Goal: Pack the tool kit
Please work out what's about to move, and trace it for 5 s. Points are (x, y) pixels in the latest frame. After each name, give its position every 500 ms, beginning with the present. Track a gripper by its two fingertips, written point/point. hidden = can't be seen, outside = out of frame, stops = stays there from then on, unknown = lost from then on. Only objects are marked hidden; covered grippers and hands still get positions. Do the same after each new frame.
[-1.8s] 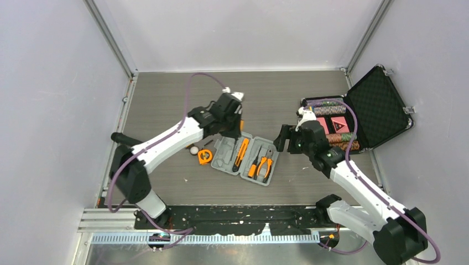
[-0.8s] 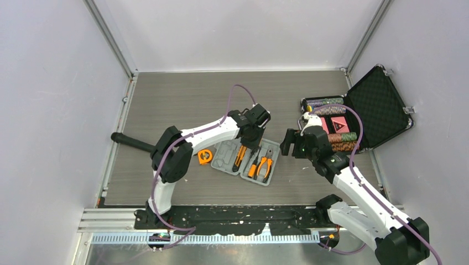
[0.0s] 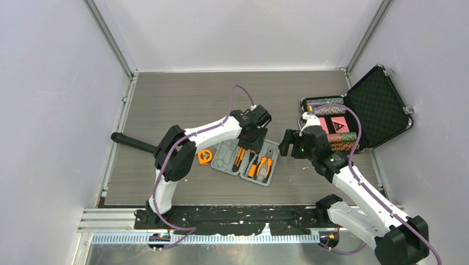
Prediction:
robot's left gripper: (249, 149)/(258, 152) (234, 160)/(243, 163) (233, 166)/(241, 168) (237, 169)/(244, 170) (237, 170)/(245, 172) (240, 171)/(246, 173) (240, 172)/(244, 172) (230, 165)/(236, 165) (226, 164)/(231, 164) stops
robot's right gripper: (280, 147)/(297, 147) (268, 148)/(278, 148) (255, 143)/(259, 143) (251, 144)/(253, 145) (251, 144)/(252, 145) (251, 145)/(252, 146) (252, 142)/(255, 143) (252, 149)/(262, 146) (252, 156)/(263, 150) (251, 157)/(262, 149) (254, 154)/(265, 147)

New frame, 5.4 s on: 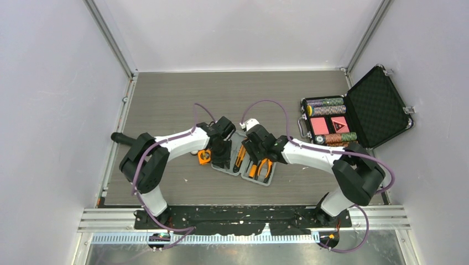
robot's left gripper: (224, 167)/(229, 167) (226, 161)/(231, 161) (221, 153)/(226, 153) (219, 154)/(224, 153) (217, 154)/(222, 154) (216, 158)/(220, 158) stops
robot's right gripper: (254, 155)/(264, 147) (245, 162)/(255, 153) (245, 168)/(253, 158) (247, 168)/(253, 156) (247, 170)/(253, 158) (248, 170)/(253, 159) (248, 171)/(253, 160) (249, 169)/(255, 156) stops

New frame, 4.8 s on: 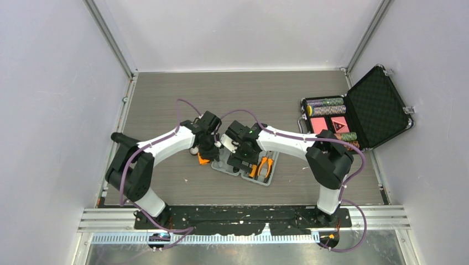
grey plastic tool case: (245, 158) (245, 158) (244, 157) (243, 156) (243, 156) (243, 156) (243, 156) (243, 157) (248, 152) (252, 147) (253, 146)
orange-handled bit screwdriver: hidden hidden hidden hidden (250, 152) (250, 152) (250, 152) (250, 153) (254, 148) (256, 142) (256, 141)
robot's left gripper: (214, 160)/(219, 159) (214, 160)/(219, 159) (214, 159)/(218, 159) (212, 154)/(217, 154) (216, 148)/(221, 148) (217, 156)/(221, 155) (226, 168)/(230, 168) (228, 171)/(232, 171) (210, 152)/(215, 151) (199, 155)/(203, 154) (194, 150)/(202, 149)
robot's right gripper: (247, 171)/(253, 154) (248, 170)/(254, 153) (247, 171)/(253, 155) (242, 165)/(250, 147) (255, 148)/(269, 135) (257, 159)/(270, 148) (268, 155)/(284, 146) (271, 159)/(288, 153) (277, 143)/(295, 140) (271, 123)/(287, 119) (274, 112)/(293, 107)

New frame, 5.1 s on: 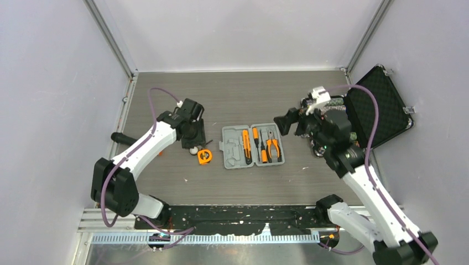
small roll of black tape: (194, 150) (194, 150) (194, 150) (194, 150) (198, 145) (205, 136) (212, 128) (222, 120) stops
robot's left gripper: (194, 147)/(204, 145) (190, 145)/(205, 142) (189, 148)/(199, 143) (189, 151)/(199, 145) (190, 152)/(196, 148) (192, 143)/(199, 139) (214, 125)/(219, 121) (226, 117)/(227, 114) stops
robot's right gripper: (275, 118)/(295, 112) (277, 129)/(295, 123) (277, 128)/(296, 123) (278, 129)/(297, 124) (278, 129)/(298, 124) (269, 134)/(285, 126) (240, 142)/(246, 127) (228, 133)/(229, 110) (226, 130)/(224, 107) stops

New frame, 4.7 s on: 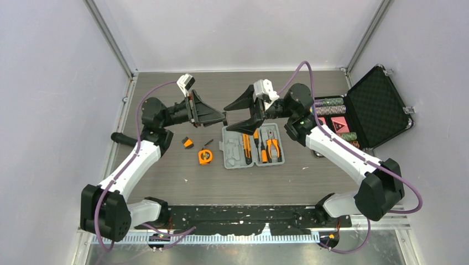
small roll of black tape: (225, 119) (225, 119) (225, 119) (226, 121) hidden hidden hidden (230, 162) stops
robot's left gripper: (226, 117)/(225, 115) (226, 117)/(225, 114) (226, 118)/(225, 115) (220, 119)/(218, 112) (173, 117)/(189, 110) (144, 134)/(165, 128) (141, 134)/(163, 129) (141, 134)/(163, 130) (143, 135)/(167, 131) (149, 127)/(173, 126) (170, 138)/(190, 140)
robot's right gripper: (227, 128)/(224, 109) (225, 128)/(223, 111) (225, 125)/(223, 113) (226, 127)/(226, 116) (234, 146)/(237, 137) (230, 162)/(235, 154) (230, 164)/(235, 157) (229, 165)/(234, 157) (225, 168)/(235, 154) (227, 145)/(242, 131) (237, 146)/(251, 137)

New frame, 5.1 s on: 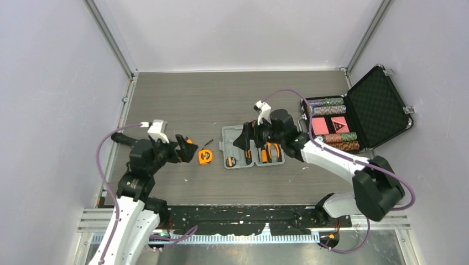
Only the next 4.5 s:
robot's left gripper: (179, 144)/(197, 145) (203, 154)/(221, 158) (208, 154)/(226, 157) (213, 161)/(228, 162) (218, 162)/(229, 162) (222, 160)/(228, 159) (225, 160)/(227, 160) stops
robot's right gripper: (235, 142)/(248, 136) (240, 132)/(251, 129) (238, 143)/(248, 139) (233, 160)/(240, 156) (234, 157)/(236, 156) (235, 159)/(236, 158) (235, 159)/(235, 159) (235, 160)/(236, 160) stops

